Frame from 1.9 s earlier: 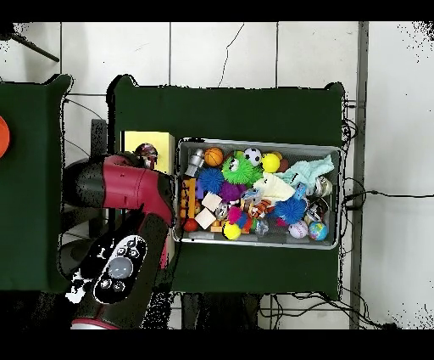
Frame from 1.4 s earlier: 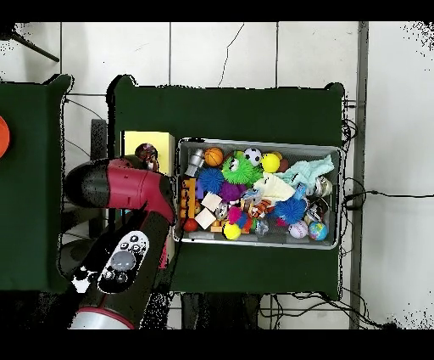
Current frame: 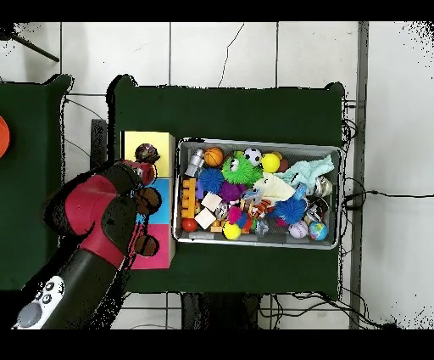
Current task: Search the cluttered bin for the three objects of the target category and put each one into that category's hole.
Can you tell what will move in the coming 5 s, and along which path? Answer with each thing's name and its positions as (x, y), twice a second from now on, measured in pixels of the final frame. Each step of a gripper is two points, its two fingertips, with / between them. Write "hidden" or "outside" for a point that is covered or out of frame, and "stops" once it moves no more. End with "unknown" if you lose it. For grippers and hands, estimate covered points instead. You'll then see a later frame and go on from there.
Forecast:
gripper: (153, 156)/(153, 156) (170, 148)/(170, 148) (185, 139)/(185, 139) (205, 139)/(205, 139) (209, 154)/(211, 155) (207, 161)/(220, 165) (211, 159)/(225, 163) (227, 155)/(240, 158) (227, 161)/(239, 166) (224, 172)/(236, 177) (221, 176)/(232, 182)

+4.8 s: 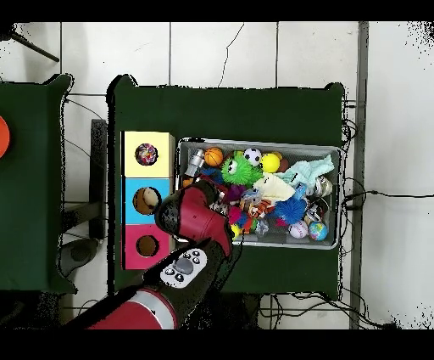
green spiky ball with eyes: (236, 170) (237, 172) (240, 171) (244, 165) (241, 164) (238, 161) stops
gripper: (221, 174)/(232, 180) (226, 178)/(235, 186) (231, 171)/(240, 179) (240, 158)/(251, 166) (249, 156)/(259, 164) (255, 154)/(266, 163) (254, 179)/(264, 187) (247, 182)/(257, 190) (229, 176)/(240, 183) (220, 177)/(230, 183) (203, 179)/(214, 186)

